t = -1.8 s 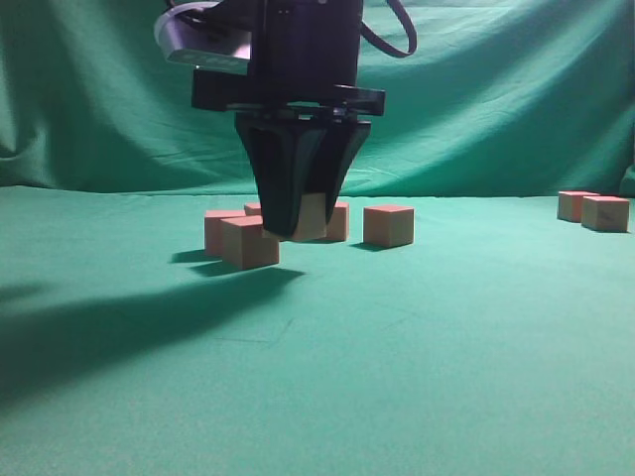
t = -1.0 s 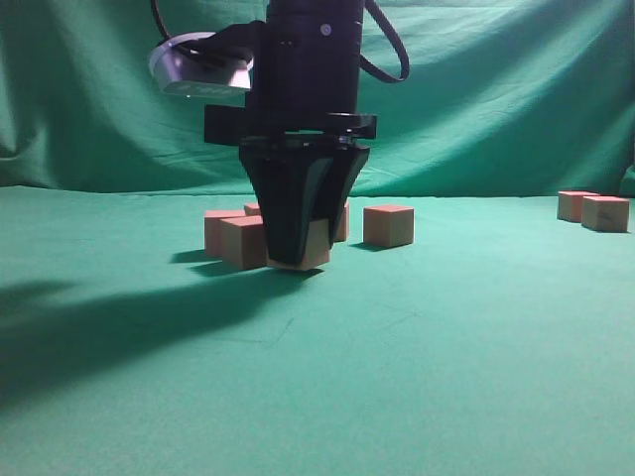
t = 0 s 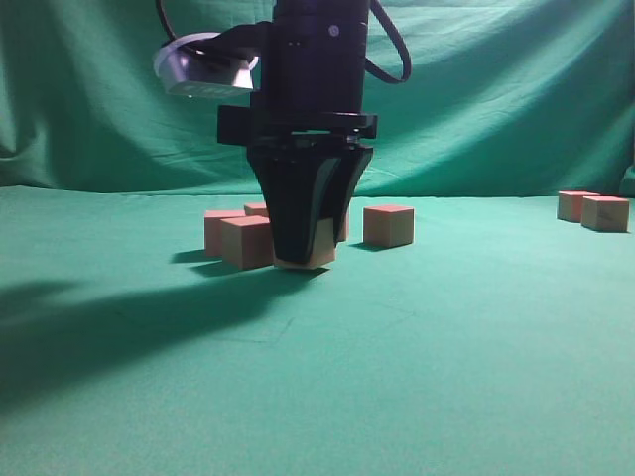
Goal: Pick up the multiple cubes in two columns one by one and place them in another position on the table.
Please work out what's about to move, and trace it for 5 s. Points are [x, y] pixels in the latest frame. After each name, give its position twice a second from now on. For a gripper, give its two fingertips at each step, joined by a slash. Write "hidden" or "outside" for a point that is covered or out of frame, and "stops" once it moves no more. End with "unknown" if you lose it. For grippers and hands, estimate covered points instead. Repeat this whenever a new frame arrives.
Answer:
black two-finger gripper: [291, 263]/[324, 246] [292, 264]/[325, 247] [292, 264]/[325, 246] [279, 268]/[335, 244] [274, 239]/[344, 215] outside outside outside [615, 102]/[633, 102] [578, 185]/[633, 185] [579, 210]/[632, 208]

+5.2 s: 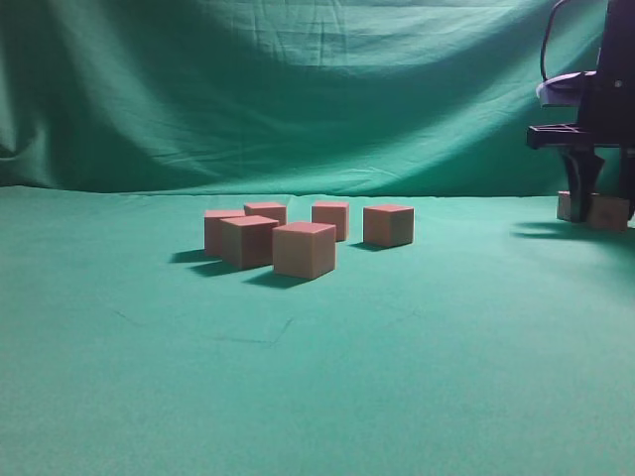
pink cube with pale top: [606, 213] [593, 106] [581, 16] hidden [427, 10] [396, 135] [381, 212] [375, 234] [373, 244] [373, 259] [373, 262]
black two-finger gripper: [579, 221]/[631, 218] [565, 114]/[619, 108] [554, 25]/[609, 16] outside outside [339, 197]/[405, 183] [339, 228]/[400, 213] [337, 249]/[394, 234] [337, 258]/[392, 242] [337, 274]/[393, 254] [335, 279]/[395, 258]

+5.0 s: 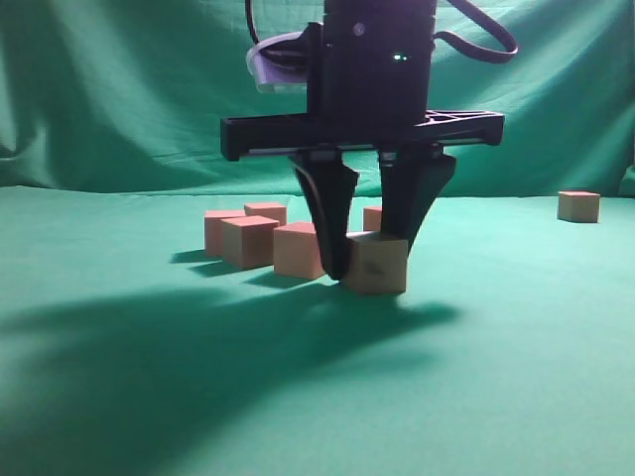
black two-finger gripper: [335, 279]/[395, 258] [317, 241]/[418, 224] [307, 218]/[433, 204] outside outside outside outside outside outside outside [590, 53]/[633, 45]

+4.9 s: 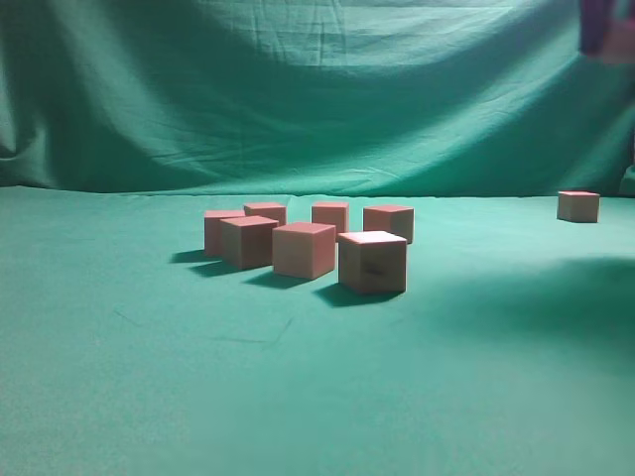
pink cube: [621, 41] hidden hidden hidden [405, 51] [391, 153] [379, 236] [370, 276] [368, 284] [371, 280] [376, 281]
black two-finger gripper: [590, 53]/[633, 45] outside outside outside [364, 80]/[430, 58] [350, 186]/[414, 159] [339, 268]/[400, 240] [332, 305]/[391, 275] [332, 312]/[389, 281] [339, 308]/[392, 278] [343, 310]/[397, 279]

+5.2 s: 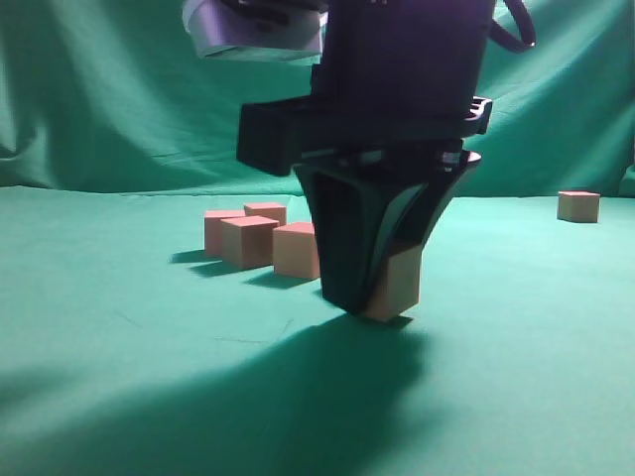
black two-finger gripper: [344, 310]/[399, 280] [330, 318]/[406, 275] [327, 320]/[423, 268] [324, 322]/[441, 260] [335, 83]/[449, 79] outside outside outside [567, 146]/[633, 146] [553, 207]/[621, 207] [565, 219]/[603, 215]

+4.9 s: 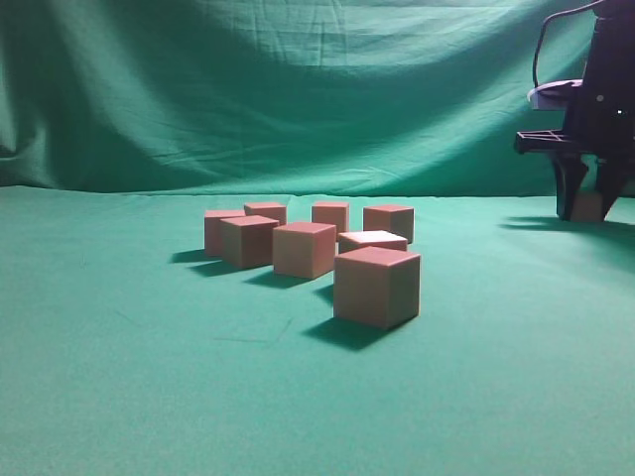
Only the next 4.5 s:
pink cube: [582, 206] hidden hidden hidden hidden [297, 42] [238, 146] [226, 212] [248, 261] [252, 274]
black two-finger gripper: [565, 219]/[603, 215] outside outside outside outside [268, 60]/[330, 48] [216, 189]/[267, 161] [204, 255]/[252, 221] [229, 304]/[273, 266] [231, 318]/[276, 278]

